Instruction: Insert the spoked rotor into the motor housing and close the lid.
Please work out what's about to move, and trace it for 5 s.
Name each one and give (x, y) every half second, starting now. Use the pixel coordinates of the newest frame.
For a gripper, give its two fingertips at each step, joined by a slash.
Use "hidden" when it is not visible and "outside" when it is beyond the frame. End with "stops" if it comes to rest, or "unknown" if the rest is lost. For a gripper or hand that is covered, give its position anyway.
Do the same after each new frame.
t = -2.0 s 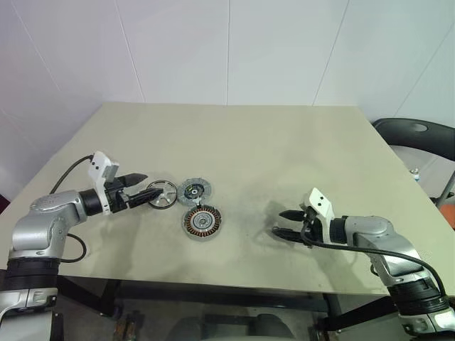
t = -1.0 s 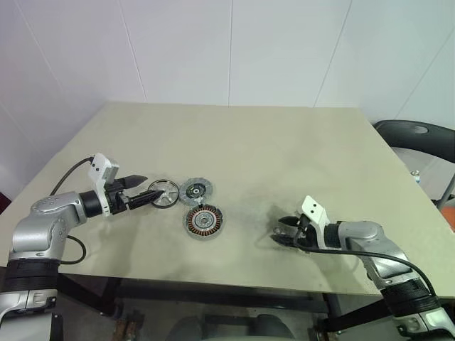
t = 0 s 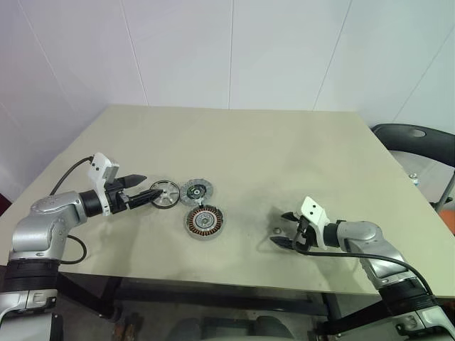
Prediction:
small metal gear: (277, 230) (277, 230) (275, 230) (274, 228) (268, 222) (251, 213) (217, 211) (202, 216) (197, 220) stops
left gripper: (147, 178)/(164, 191) (147, 178)/(164, 191) (147, 178)/(164, 191) (147, 178)/(164, 191) (147, 178)/(164, 191) (148, 179)/(164, 192) (152, 182)/(168, 195) (152, 188)/(169, 202) stops
right gripper: (281, 216)/(269, 238) (277, 221)/(269, 237) (274, 224)/(270, 234) (273, 223)/(270, 231) (268, 218)/(265, 225) (250, 208)/(248, 216) (215, 206)/(214, 215) (200, 209)/(198, 219) (196, 215)/(194, 224) stops

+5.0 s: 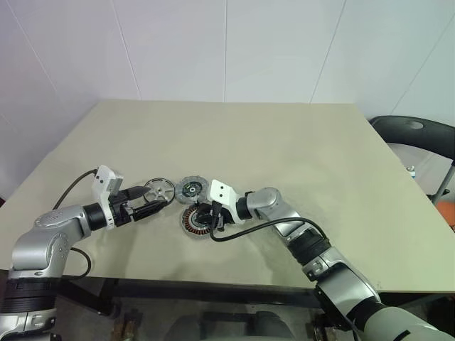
left gripper: (151, 188)/(168, 202) (151, 188)/(168, 202) (149, 189)/(167, 203) (140, 194)/(158, 207) (123, 200)/(145, 204) (134, 192)/(154, 193) (151, 193)/(175, 197) (153, 194)/(164, 193) (154, 192)/(164, 192) (155, 191)/(164, 192) (149, 178)/(154, 180)
right gripper: (197, 212)/(196, 222) (197, 208)/(197, 221) (199, 199)/(197, 213) (200, 191)/(196, 198) (201, 194)/(198, 200) (205, 194)/(203, 200) (208, 195)/(205, 200) (208, 196)/(205, 201) (210, 197)/(208, 202) (213, 198)/(211, 203) (215, 198)/(213, 203)

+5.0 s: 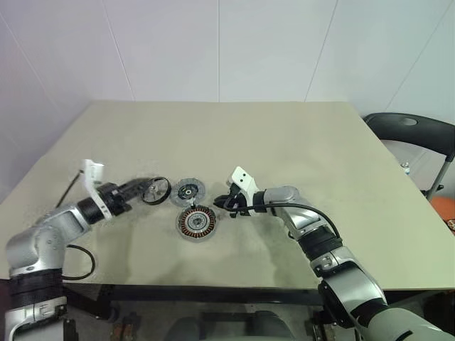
spoked rotor: (156, 191) (158, 189) (159, 188) (158, 190) (159, 191) (161, 190) (164, 188) (172, 191) stops
left gripper: (149, 178)/(154, 180) (130, 201)/(138, 201) (143, 197)/(151, 197) (156, 184)/(161, 188) (158, 187)/(162, 190) (157, 185)/(161, 188) (159, 183)/(163, 186) (174, 187)/(179, 189) (181, 188)/(186, 190) (173, 185)/(178, 187) (168, 183)/(173, 186)

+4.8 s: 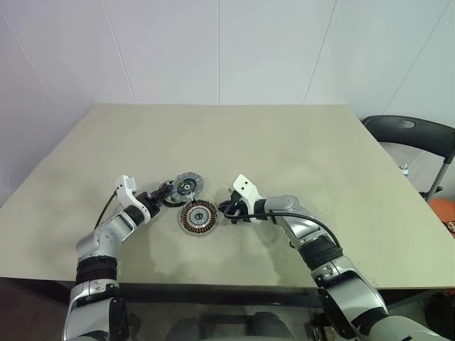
spoked rotor: (173, 193) (173, 193) (173, 194) (173, 196) (172, 198) (172, 196) (173, 193) (161, 191) (174, 188) (198, 196) (203, 207)
left gripper: (169, 184)/(173, 187) (166, 183)/(171, 185) (165, 188)/(170, 190) (164, 193)/(169, 194) (166, 198)/(171, 199) (168, 196)/(173, 198) (168, 193)/(173, 194) (156, 190)/(161, 192) (167, 187)/(171, 190) (189, 195)/(193, 197) (193, 204)/(197, 207)
right gripper: (220, 204)/(218, 209) (221, 204)/(220, 209) (222, 204)/(221, 209) (223, 204)/(222, 209) (222, 204)/(220, 209) (221, 204)/(219, 209) (220, 204)/(219, 209) (220, 203)/(219, 209) (220, 202)/(219, 208) (230, 198)/(228, 203) (237, 196)/(235, 201)

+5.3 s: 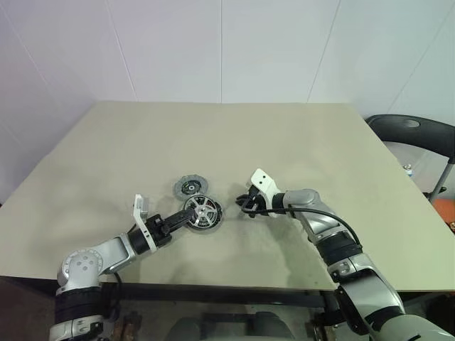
left gripper: (191, 209)/(195, 212) (194, 205)/(197, 208) (193, 203)/(197, 205) (184, 208)/(188, 212) (169, 210)/(174, 211) stops
right gripper: (237, 198)/(235, 202) (237, 200)/(235, 205) (237, 202)/(235, 207) (236, 202)/(234, 207) (230, 201)/(228, 206) (218, 202)/(216, 207) (203, 196)/(201, 203) (201, 197)/(197, 212) (195, 198)/(193, 203) (200, 196)/(198, 201) (209, 196)/(207, 201)

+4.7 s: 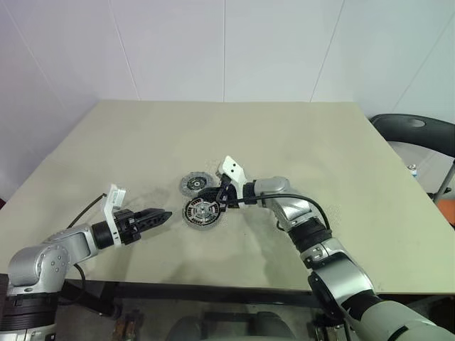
spoked rotor: (202, 211) (201, 211) (200, 211) (200, 211) (200, 211) (200, 211) (198, 211) (197, 211) (216, 212) (222, 218) (212, 220)
motor housing with copper coils: (202, 213) (201, 213) (200, 213) (200, 213) (200, 213) (200, 213) (198, 214) (197, 214) (216, 215) (222, 220) (212, 222)
grey round motor lid: (196, 184) (195, 184) (194, 184) (193, 184) (193, 184) (193, 184) (187, 188) (181, 191) (216, 188) hidden hidden
left gripper: (166, 210)/(173, 213) (167, 209)/(174, 213) (168, 209)/(176, 213) (169, 211)/(177, 214) (169, 213)/(177, 217) (169, 213)/(177, 217) (170, 212)/(178, 215) (170, 211)/(178, 214) (174, 208)/(182, 211) stops
right gripper: (199, 191)/(197, 196) (216, 199)/(214, 204) (233, 207)/(231, 212) (218, 208)/(215, 214) (205, 210)/(203, 215) (210, 212)/(208, 220) (210, 211)/(211, 219) (211, 210)/(215, 218) (224, 212)/(229, 221) (223, 223)/(227, 232) (203, 224)/(206, 233)

